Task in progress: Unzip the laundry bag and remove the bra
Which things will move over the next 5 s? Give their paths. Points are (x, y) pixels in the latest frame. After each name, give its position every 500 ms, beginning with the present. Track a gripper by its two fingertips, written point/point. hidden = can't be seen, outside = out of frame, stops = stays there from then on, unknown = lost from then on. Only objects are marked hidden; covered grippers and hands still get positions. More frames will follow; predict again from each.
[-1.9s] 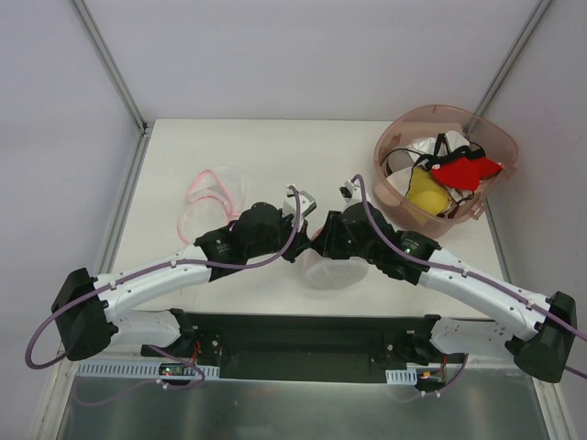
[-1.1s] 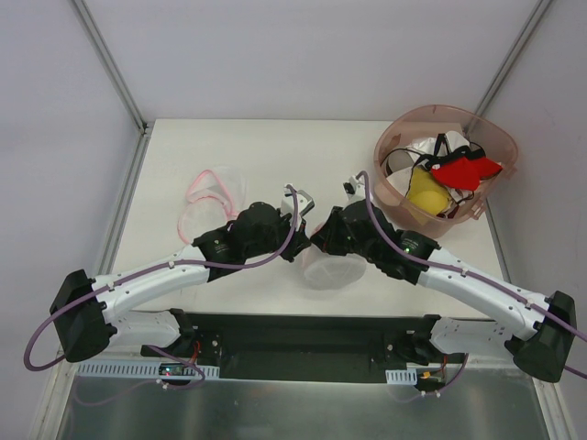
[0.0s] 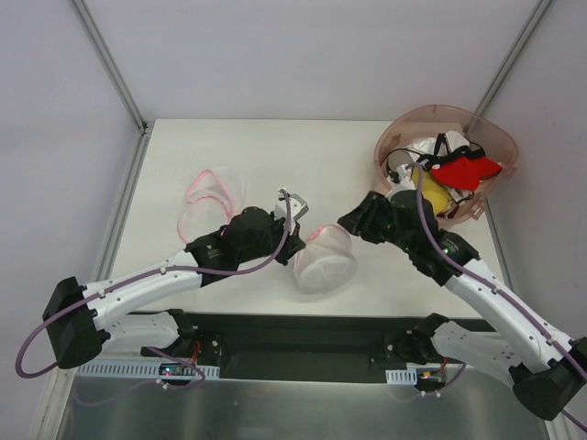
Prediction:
robot's left gripper: (305, 242)/(306, 243) (303, 246)/(304, 247) (299, 238)/(300, 239) (302, 237)/(302, 240) (295, 212)/(307, 248) (311, 223)/(317, 253) (320, 240)/(320, 241) (318, 235)/(319, 236) (314, 237)/(314, 238) stops
robot's right gripper: (339, 220)/(349, 223) (339, 221)/(363, 221) (346, 252)/(364, 237) (335, 251)/(336, 250) (344, 239)/(344, 239) (342, 241)/(342, 241) (340, 245)/(345, 236) (327, 222)/(340, 207) (331, 229)/(341, 217) (311, 244)/(320, 232) (308, 240)/(314, 232)

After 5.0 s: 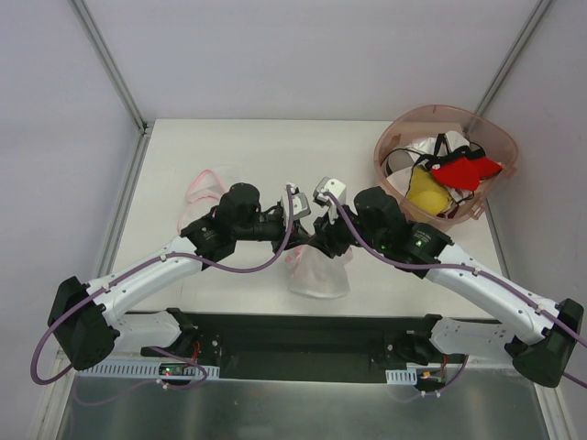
white mesh laundry bag with pink zipper: (319, 269) (319, 269) (319, 270) (319, 269) (324, 264) (328, 262) (333, 261) (334, 261) stops
robot's left gripper: (313, 238)/(313, 239) (313, 238)/(313, 239) (313, 237)/(313, 238) (312, 238)/(312, 239) (310, 238)/(310, 239) (308, 236)/(310, 242) (323, 228)/(331, 253) (333, 230)/(349, 245) (341, 235)/(346, 238) (343, 238)/(344, 238) (336, 235)/(337, 236)
robot's right gripper: (308, 241)/(315, 232) (310, 234)/(311, 233) (311, 234)/(312, 232) (312, 232)/(312, 232) (351, 221)/(351, 221) (349, 229)/(349, 229) (342, 224)/(342, 224) (341, 226)/(341, 226) (342, 225)/(342, 225) (348, 222)/(348, 222) (355, 215)/(355, 215)

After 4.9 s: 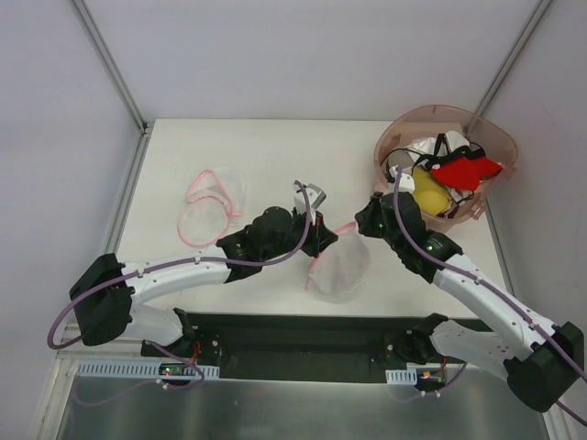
white mesh laundry bag with pink zipper: (338, 263) (331, 260) (319, 248) (296, 231) (296, 233) (295, 236) (295, 237) (296, 236) (297, 235) (299, 237) (298, 240)
robot's left gripper: (337, 235)/(338, 236) (320, 235)/(321, 235) (314, 217)/(315, 218) (297, 202)/(314, 212) (297, 216)/(317, 229) (285, 246)/(307, 256) (291, 245)/(293, 246) (290, 238)/(292, 239) (273, 222)/(275, 223) (274, 229)/(276, 229) (273, 234)/(274, 234)
robot's right gripper: (358, 215)/(358, 215) (329, 213)/(329, 213) (332, 194)/(361, 197) (389, 217)/(422, 225) (385, 221)/(418, 229) (378, 225)/(410, 232) (374, 225)/(406, 231) (368, 225)/(399, 231) (304, 238)/(312, 236) (288, 234)/(302, 232) (299, 242)/(319, 238)

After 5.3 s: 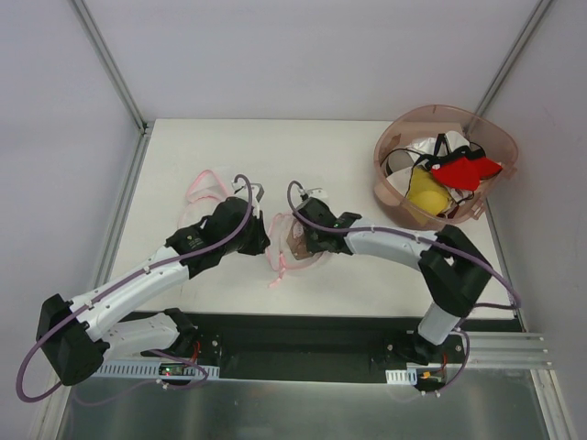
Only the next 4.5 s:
white mesh laundry bag with pink zipper: (298, 242) (311, 244) (320, 244) (328, 238) (322, 241) (315, 239) (295, 205) (286, 182) (284, 192) (283, 197)
beige bra: (302, 240) (301, 235) (305, 230) (317, 215) (329, 216) (367, 191) (434, 170) (448, 176) (453, 176) (455, 173)
robot's left gripper: (268, 240)/(269, 240) (270, 243)/(271, 243) (273, 249)/(274, 249) (283, 249)/(284, 249) (291, 244)/(292, 244) (288, 245)/(289, 245) (267, 204)/(268, 204) (251, 170)/(252, 170) (257, 176)/(287, 175) (228, 203)/(259, 206)
robot's right gripper: (312, 243)/(313, 243) (302, 210)/(302, 210) (305, 192)/(305, 191) (315, 170)/(315, 170) (316, 170)/(316, 170) (392, 124)/(392, 124) (467, 99)/(469, 100) (443, 117)/(472, 134) (409, 156)/(441, 167) (385, 209)/(420, 210)

